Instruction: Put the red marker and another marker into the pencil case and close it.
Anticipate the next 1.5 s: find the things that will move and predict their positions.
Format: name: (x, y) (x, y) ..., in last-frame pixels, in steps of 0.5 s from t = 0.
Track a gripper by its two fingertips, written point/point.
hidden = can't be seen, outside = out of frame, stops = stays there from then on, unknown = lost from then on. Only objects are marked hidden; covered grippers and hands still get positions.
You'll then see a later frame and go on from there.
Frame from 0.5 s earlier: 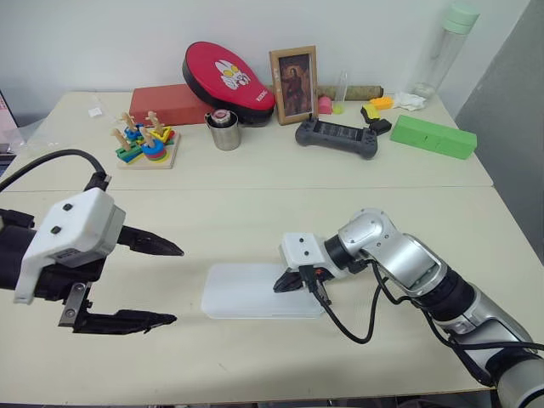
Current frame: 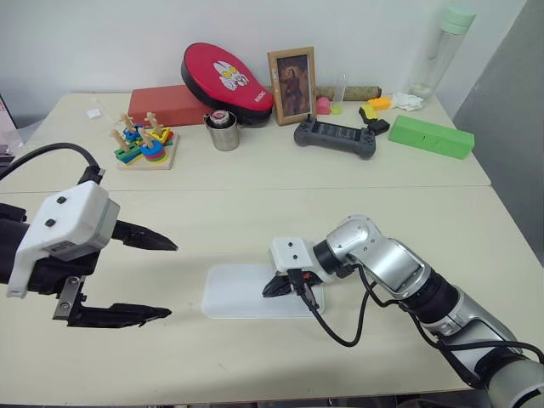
left gripper: (172, 312)/(178, 248) (184, 306)/(183, 246) (192, 267)/(163, 230) (165, 259)/(124, 240)
right gripper: (264, 297)/(263, 293) (272, 275)/(271, 273) (325, 243)/(325, 240) (373, 238)/(373, 235)

